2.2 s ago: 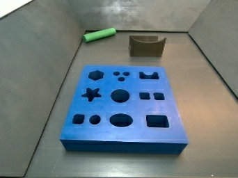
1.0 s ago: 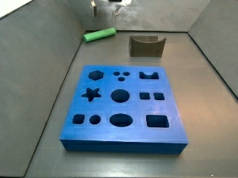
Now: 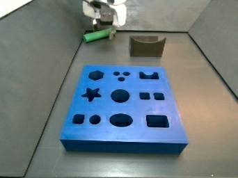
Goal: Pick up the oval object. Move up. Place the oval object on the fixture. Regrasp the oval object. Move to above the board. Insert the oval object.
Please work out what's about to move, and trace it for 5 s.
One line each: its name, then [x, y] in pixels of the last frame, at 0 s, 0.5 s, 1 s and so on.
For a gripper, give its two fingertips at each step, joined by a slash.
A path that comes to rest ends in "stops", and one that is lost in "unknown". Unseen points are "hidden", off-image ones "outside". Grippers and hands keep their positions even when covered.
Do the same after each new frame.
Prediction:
green oval peg: [99, 35] [102, 36] [103, 36] [104, 33] [103, 28] [103, 16] [103, 7] hidden hidden hidden hidden
gripper: [111, 39]/[97, 34] [106, 39]/[100, 37] [108, 39]/[101, 36] [109, 37]/[102, 35] [109, 31]/[102, 29] [109, 21]/[102, 19] [109, 8]/[101, 7] outside outside outside outside

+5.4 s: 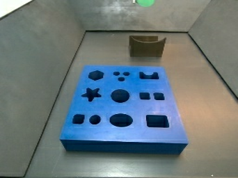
green oval peg: [145, 0] [147, 0] [150, 4] [150, 22] [148, 39] stops
gripper: [150, 4]/[138, 5] [158, 5]/[146, 5] [157, 8]/[146, 8] [154, 28]/[144, 27] [153, 43]/[144, 42] [160, 43]/[138, 42] [164, 28]/[140, 27] [163, 15]/[139, 14] [149, 16]/[124, 15] [134, 22]/[109, 20] [128, 40]/[105, 35]

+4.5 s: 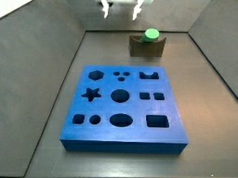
gripper: [134, 22]/[109, 20] [128, 40]/[105, 35] [126, 42]/[108, 32] [124, 43]/[111, 28] [122, 44]/[116, 23] [118, 43]/[119, 19] [116, 43]/[119, 19] [116, 43]/[118, 19] [125, 43]/[125, 18] [134, 43]/[135, 18] [142, 43]/[142, 19]

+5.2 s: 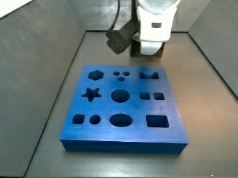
green oval peg: [148, 39] [150, 30] [153, 19] [155, 3] hidden hidden [116, 0] [112, 0] [106, 0] [102, 1] [110, 1]
gripper: [144, 43]/[145, 19] [149, 38]/[150, 24] [154, 21]/[156, 9] outside outside outside outside outside outside outside outside

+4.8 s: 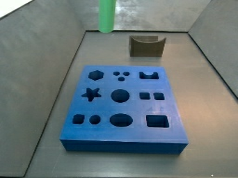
green oval peg: [108, 1] [117, 10] [133, 32] [127, 39] [122, 55] [121, 68] [130, 72] [133, 76] [128, 81] [128, 84] [129, 86]
blue board with shaped holes: [124, 106] [124, 106] [124, 106] [124, 106] [124, 106] [124, 106] [124, 106] [124, 106] [124, 106] [125, 104] [126, 102]
gripper: outside outside [150, 5]/[123, 3] [143, 13]/[116, 10] [137, 35]/[113, 28] [132, 55]/[114, 44] [139, 56]/[127, 44] [143, 57]/[136, 46] [133, 67]/[128, 55] [126, 76]/[123, 64] [131, 80]/[127, 69]

